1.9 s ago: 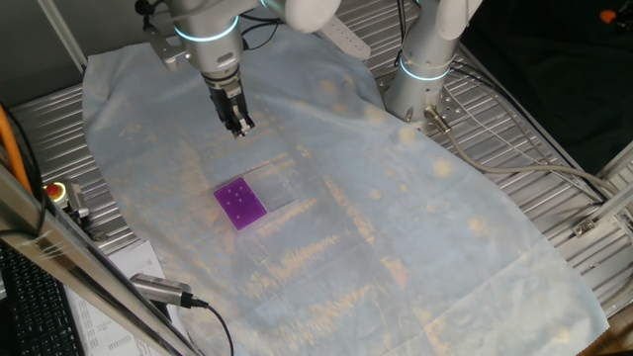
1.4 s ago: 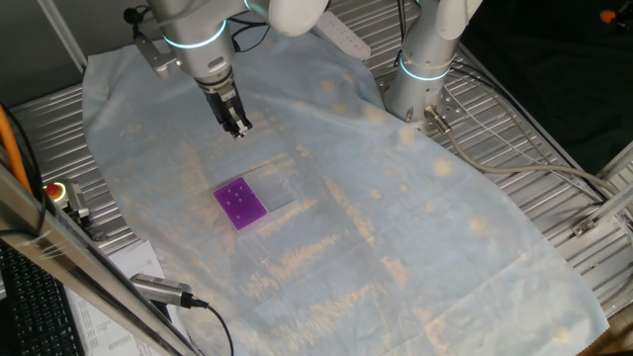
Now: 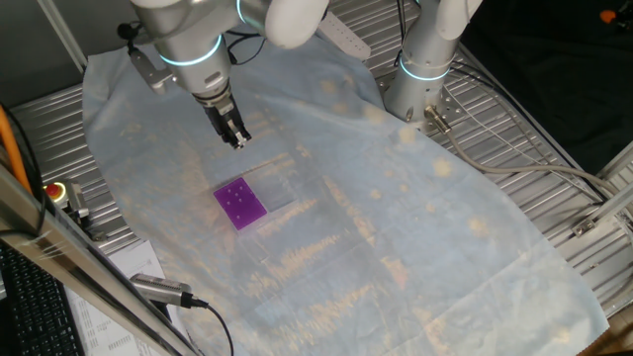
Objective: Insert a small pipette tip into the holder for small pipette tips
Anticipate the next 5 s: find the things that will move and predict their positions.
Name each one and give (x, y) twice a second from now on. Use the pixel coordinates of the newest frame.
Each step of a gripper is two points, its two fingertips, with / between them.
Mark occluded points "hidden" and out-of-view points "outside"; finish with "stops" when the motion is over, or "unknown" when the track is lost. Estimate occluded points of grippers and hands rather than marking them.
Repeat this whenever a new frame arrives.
gripper: (238, 147)/(238, 147) (237, 154)/(237, 154) (236, 170)/(236, 170) (237, 191)/(237, 191) (239, 215)/(239, 215) (248, 224)/(248, 224) (247, 229)/(247, 229) (248, 226)/(248, 226) (247, 227)/(247, 227) (262, 239)/(262, 239) (264, 241)/(263, 240)

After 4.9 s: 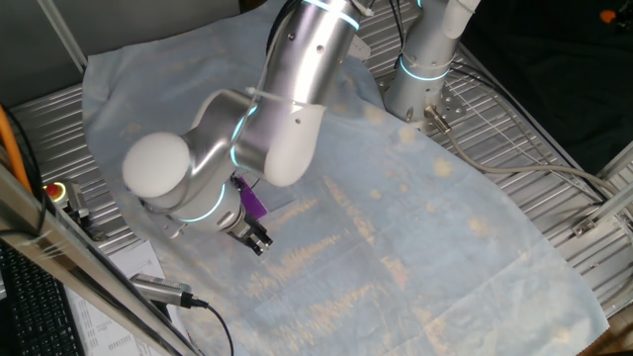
gripper: (264, 240)/(264, 240) (266, 246)/(261, 240) (266, 249)/(261, 243) (268, 243)/(263, 237) (267, 244)/(262, 239) (261, 256)/(256, 250) (259, 261)/(254, 255) (260, 263)/(255, 257) (263, 265)/(258, 259) (260, 263)/(260, 263) (262, 264)/(257, 258)

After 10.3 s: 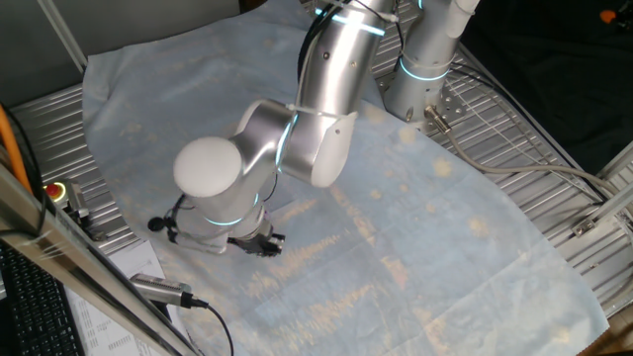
gripper: (269, 254)/(261, 252) (270, 252)/(262, 253) (274, 253)/(266, 257) (275, 255)/(268, 261) (273, 254)/(267, 260) (273, 255)/(267, 260) (272, 256)/(266, 262) (271, 259)/(265, 265) (269, 258)/(263, 263) stops

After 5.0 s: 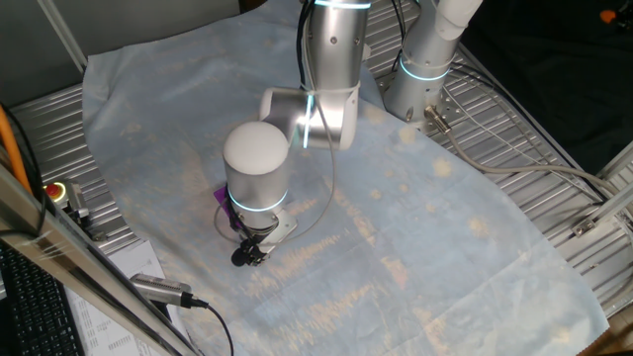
gripper: (267, 255)/(261, 261) (266, 256)/(261, 262) (267, 256)/(261, 261) (264, 258)/(263, 259) (263, 254)/(262, 255) (253, 245)/(253, 246) (244, 233)/(244, 234) (239, 217)/(238, 218) (231, 201)/(230, 202) (228, 195)/(227, 196) (232, 192)/(231, 193)

